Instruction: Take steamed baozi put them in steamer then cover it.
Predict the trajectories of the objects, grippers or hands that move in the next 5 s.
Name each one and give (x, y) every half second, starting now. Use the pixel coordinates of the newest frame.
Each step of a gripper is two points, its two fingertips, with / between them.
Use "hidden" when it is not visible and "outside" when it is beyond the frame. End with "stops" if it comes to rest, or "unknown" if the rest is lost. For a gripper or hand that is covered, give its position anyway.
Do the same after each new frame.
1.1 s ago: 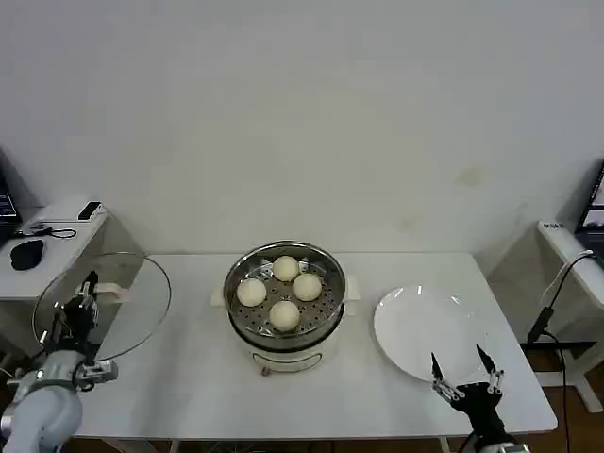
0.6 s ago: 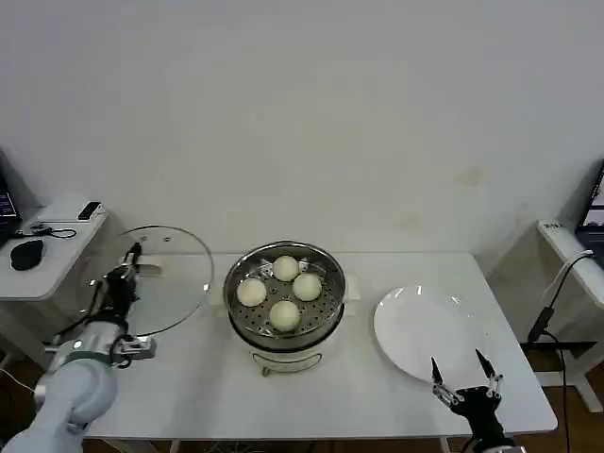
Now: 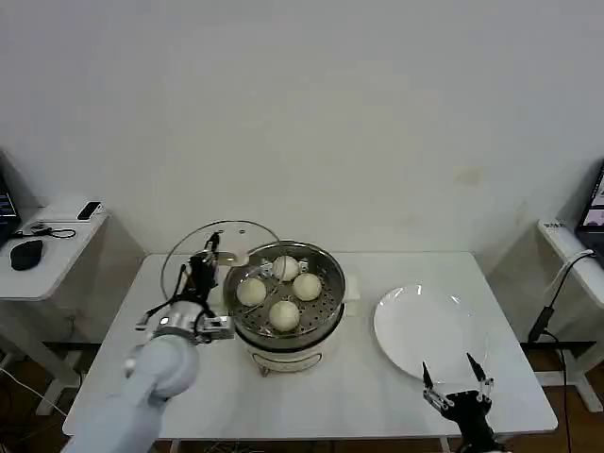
glass lid with white handle: (224, 271) (265, 275) (277, 284) (284, 285) stops
robot's left gripper: (217, 239)/(217, 239) (262, 240)/(262, 240) (278, 251)/(278, 251) (286, 256)/(286, 256) (287, 258)/(287, 258) (286, 257)/(286, 257) (283, 245)/(287, 270) (273, 253)/(280, 279) (234, 271)/(258, 295) (162, 319)/(201, 325) (154, 343)/(194, 344)
robot's right gripper: (427, 358)/(465, 351) (420, 361)/(458, 354) (412, 363)/(449, 355) (409, 364)/(445, 356) (403, 365)/(439, 357) (399, 367)/(435, 358) (396, 367)/(431, 358) (395, 368)/(431, 359) (401, 371)/(436, 362) (392, 373)/(427, 363) (383, 376)/(418, 365)

